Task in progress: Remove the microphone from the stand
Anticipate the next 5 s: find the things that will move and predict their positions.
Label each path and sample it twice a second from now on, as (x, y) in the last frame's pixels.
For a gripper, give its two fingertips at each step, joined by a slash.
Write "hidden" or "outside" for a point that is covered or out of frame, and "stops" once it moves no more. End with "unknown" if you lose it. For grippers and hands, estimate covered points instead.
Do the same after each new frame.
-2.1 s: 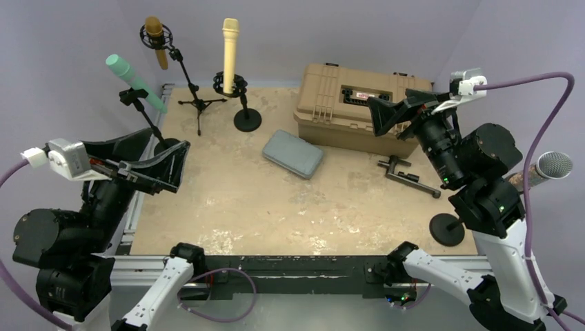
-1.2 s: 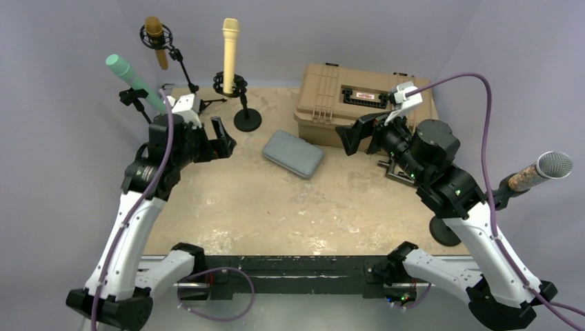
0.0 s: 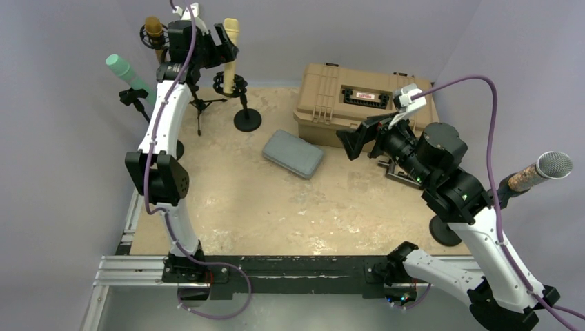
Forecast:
cream microphone: (229, 55) (229, 51) (235, 54) (243, 74) (263, 112) (286, 157) (309, 202) (313, 209) stops
robot's left gripper: (214, 55)/(237, 49) (225, 53)/(235, 51) (226, 28)/(236, 28) (222, 28)/(232, 27) (268, 119)/(276, 118) (299, 182)/(307, 182) (309, 200)/(318, 199) (313, 207)/(322, 207) (309, 207)/(318, 207) (301, 206)/(324, 206) (302, 195)/(330, 198)
robot's right gripper: (338, 130)/(367, 117) (337, 130)/(367, 117) (337, 130)/(366, 117) (334, 130)/(362, 118) (328, 159)/(350, 149) (337, 165)/(359, 158) (356, 162)/(379, 157) (368, 161)/(391, 158) stops

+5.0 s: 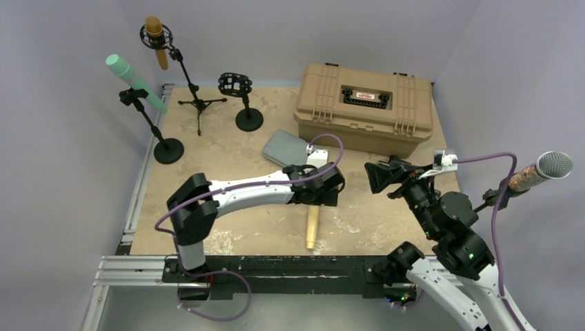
black round-base stand with shock mount: (242, 102) (242, 102) (242, 102) (242, 102) (242, 102) (242, 102) (242, 101) (232, 104) (231, 130) (254, 172) (262, 177)
robot's left gripper: (302, 196)/(330, 199) (284, 177)/(311, 180) (254, 145)/(272, 133) (245, 117)/(247, 98) (228, 104)/(229, 84) (229, 95)/(229, 85) (230, 94)/(230, 90) (223, 99)/(224, 95) (219, 126)/(221, 124) (236, 161)/(238, 159) (241, 168)/(242, 166)
robot's right gripper: (366, 162)/(390, 160) (362, 161)/(386, 160) (356, 160)/(379, 158) (355, 160)/(378, 158) (356, 160)/(379, 158) (358, 161)/(381, 159) (358, 161)/(381, 159) (357, 161)/(381, 159) (347, 162)/(371, 160) (332, 161)/(355, 158) (297, 161)/(315, 157)

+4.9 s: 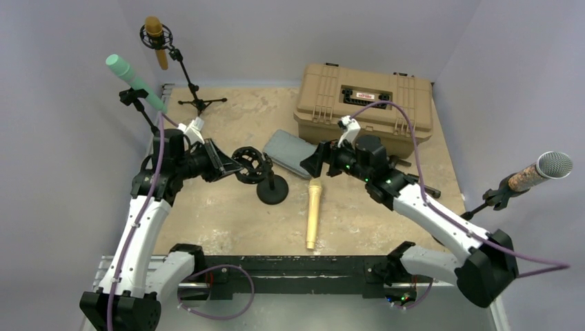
robot's left gripper: (240, 168)/(242, 166) (239, 169)/(241, 168) (239, 169)/(241, 168) (241, 169)/(243, 168) (242, 172)/(244, 171) (240, 175)/(244, 172) (236, 182)/(247, 174) (241, 187)/(251, 178) (244, 181)/(250, 174) (248, 180)/(250, 176) (248, 171)/(249, 170)
robot's right gripper: (301, 163)/(320, 158) (271, 157)/(284, 152) (265, 162)/(277, 158) (268, 165)/(280, 161) (274, 179)/(288, 176) (269, 155)/(283, 149) (266, 157)/(278, 153) (267, 163)/(278, 159) (270, 164)/(284, 159) (273, 163)/(289, 158) (292, 166)/(309, 160)

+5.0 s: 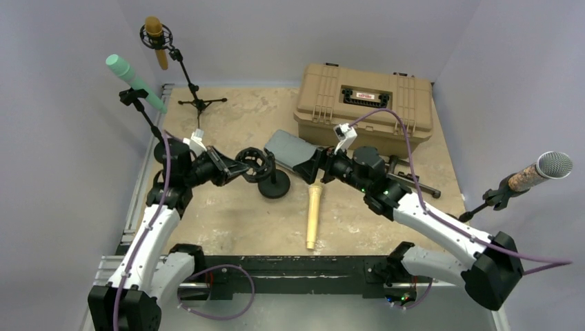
black round-base stand with shock mount: (265, 173) (252, 129) (259, 103) (272, 93) (279, 95) (280, 99) stops
robot's left gripper: (248, 167)/(248, 166) (236, 124)/(237, 122) (247, 91)/(247, 90) (263, 90)/(263, 88) (253, 94)/(265, 75) (220, 101)/(242, 88) (157, 105)/(187, 89) (138, 85)/(163, 63) (154, 58)/(175, 42) (168, 68)/(193, 57) (168, 64)/(186, 57)
robot's right gripper: (294, 167)/(311, 161) (314, 166)/(334, 160) (320, 169)/(341, 163) (322, 169)/(344, 164) (326, 169)/(348, 164) (327, 169)/(348, 163) (326, 170)/(348, 164) stops

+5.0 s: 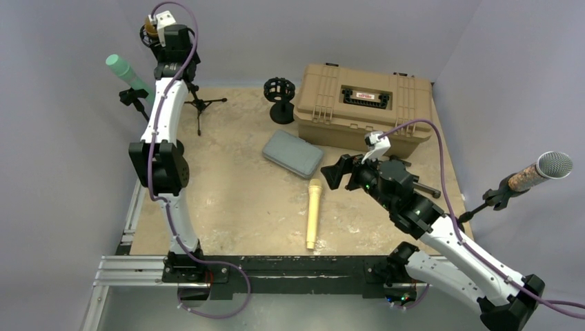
gold microphone: (156, 42) (157, 42) (163, 45) (173, 52) hidden (200, 107) (207, 110) stops
black tripod stand with shock mount: (186, 79) (186, 79) (188, 81) (196, 95) (207, 126) (221, 146) (225, 150) stops
robot's left gripper: (168, 63)/(186, 56) (170, 58)/(184, 53) (173, 59)/(183, 55) (184, 78)/(194, 75) (194, 110)/(205, 108) (208, 135)/(218, 134) (205, 148)/(231, 147) (174, 120)/(207, 116) (188, 96)/(212, 94) (187, 95)/(212, 94) (195, 98)/(215, 98)

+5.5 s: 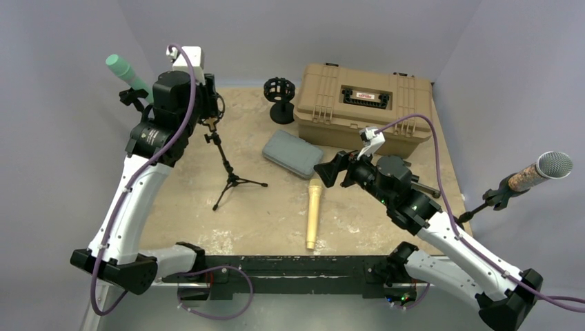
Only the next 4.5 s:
gold microphone: (207, 110) (194, 93) (206, 100) (253, 140) (282, 173) (295, 190) (299, 190) (315, 191) (336, 201) (337, 212)
robot's left gripper: (195, 95)/(213, 96) (178, 73)/(198, 74) (152, 64)/(174, 65) (236, 102)/(249, 107) (272, 153)/(280, 153) (282, 163)/(289, 162) (278, 164)/(291, 163) (244, 151)/(265, 154) (204, 148)/(229, 149) (202, 151)/(227, 151)
robot's right gripper: (315, 166)/(336, 159) (313, 166)/(335, 159) (310, 166)/(331, 160) (303, 173)/(322, 159) (288, 182)/(295, 167) (286, 194)/(289, 184) (287, 192)/(289, 187) (307, 182)/(314, 181) (331, 195)/(339, 197) (332, 210)/(340, 212)

